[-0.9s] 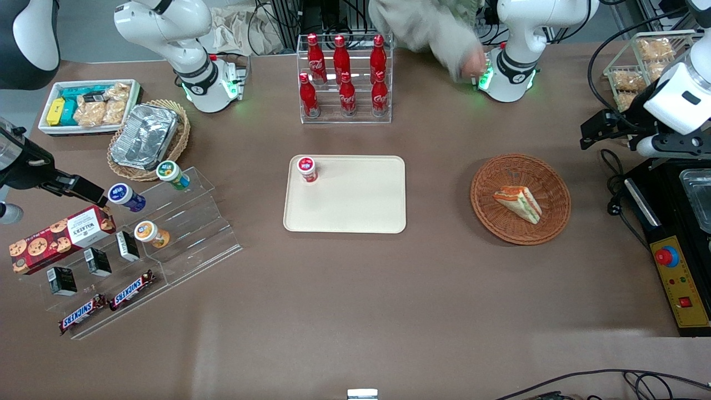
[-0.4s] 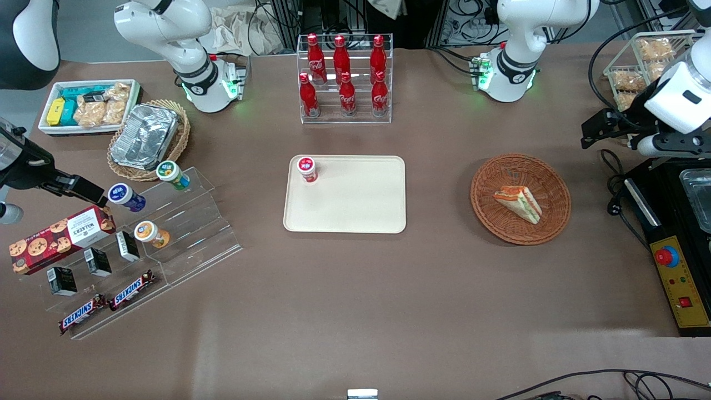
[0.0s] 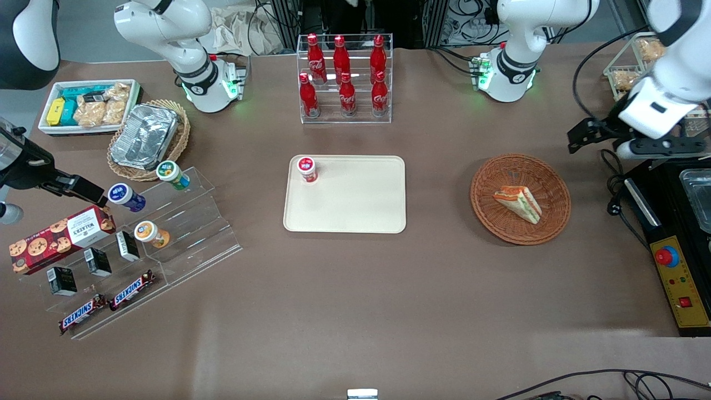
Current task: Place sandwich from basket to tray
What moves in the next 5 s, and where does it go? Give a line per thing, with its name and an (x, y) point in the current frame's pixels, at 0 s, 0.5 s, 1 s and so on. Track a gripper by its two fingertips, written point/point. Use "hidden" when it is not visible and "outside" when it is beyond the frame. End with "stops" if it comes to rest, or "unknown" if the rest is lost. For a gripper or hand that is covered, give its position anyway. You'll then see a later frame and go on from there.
wrapped triangular sandwich: (519, 203) (519, 203) (519, 203) (519, 203) (519, 203) (527, 194) (544, 177) (560, 155) (522, 156) (454, 169) (405, 182)
gripper: (571, 150)/(611, 148) (545, 165)/(575, 153) (525, 194)/(546, 175) (518, 204)/(537, 185) (515, 204)/(532, 185) (520, 201)/(527, 192) (544, 173)/(548, 169) (568, 145)/(574, 142) (517, 139)/(523, 138) (441, 149)/(447, 149) (395, 165)/(400, 165)

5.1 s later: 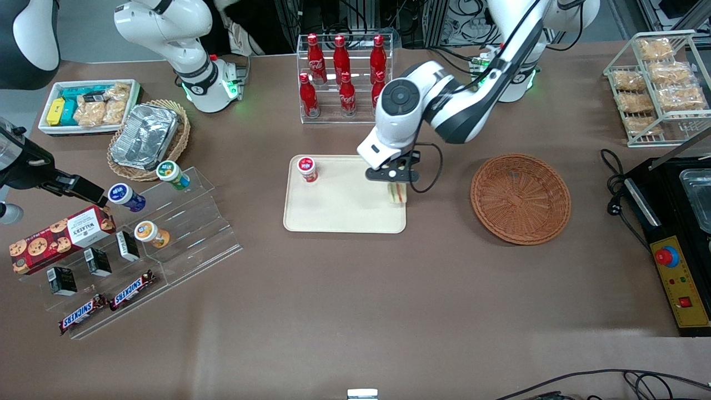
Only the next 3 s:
wrapped triangular sandwich: (397, 184) (389, 194) stops
gripper: (390, 168)/(395, 168) (381, 180)/(386, 180) (380, 184)/(393, 185) (401, 192)/(435, 189) (471, 203)/(510, 197) (548, 190)/(591, 191) unknown

